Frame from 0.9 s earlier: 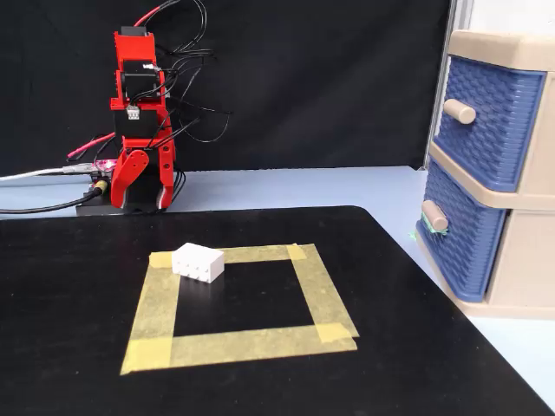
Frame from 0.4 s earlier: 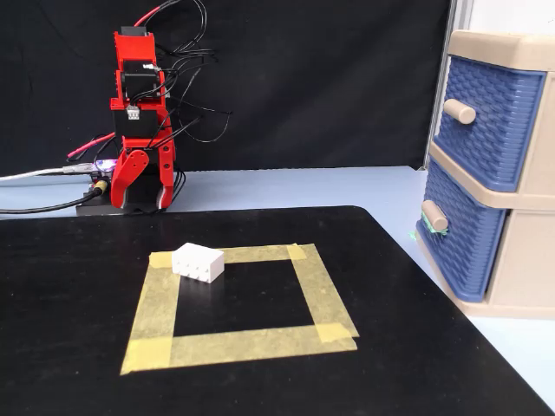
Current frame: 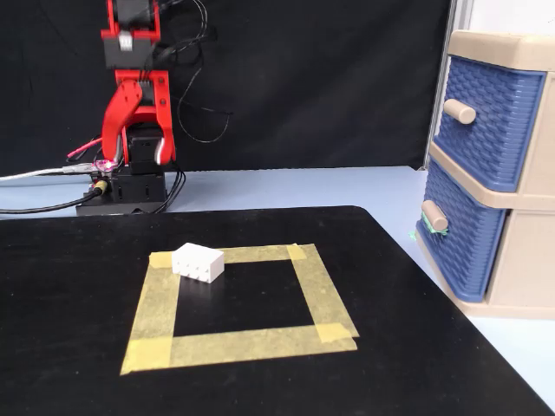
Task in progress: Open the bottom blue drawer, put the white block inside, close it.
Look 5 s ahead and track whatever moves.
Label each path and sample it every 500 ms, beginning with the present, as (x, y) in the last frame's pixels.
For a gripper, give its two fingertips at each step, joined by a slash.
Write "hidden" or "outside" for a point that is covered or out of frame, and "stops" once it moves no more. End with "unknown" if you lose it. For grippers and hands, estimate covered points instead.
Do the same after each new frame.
white block: (198, 263) (198, 263) (198, 263) (198, 263) (198, 263) (198, 263) (198, 263) (198, 263) (199, 263) (189, 258) (224, 186)
blue drawer with green-taped handle: (515, 226) (515, 226) (515, 226) (498, 225) (457, 223) (422, 222) stops
red robot gripper: (113, 162)/(161, 164) (310, 199)/(336, 171) (409, 243)/(429, 205) (404, 236)/(418, 205) (354, 236)/(367, 209) (246, 212)/(275, 195) (142, 208)/(186, 200) (185, 234)/(216, 222) (184, 272)/(221, 255) (168, 266)/(209, 252) (196, 198)/(248, 179)

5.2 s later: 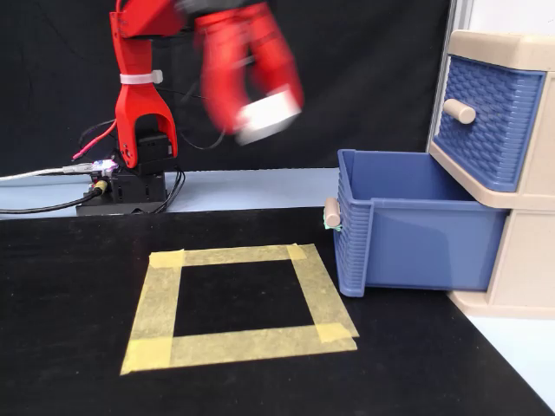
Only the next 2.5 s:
white block: (265, 117) (367, 179) hidden hidden hidden hidden
blue drawer with green-taped handle: (422, 222) (422, 222) (447, 223) (481, 225) (519, 227) (519, 227)
red robot gripper: (232, 133)/(294, 107) (347, 171)/(390, 150) (352, 196)/(398, 182) (342, 215)/(393, 206) (323, 209)/(374, 196) (126, 151)/(179, 153)

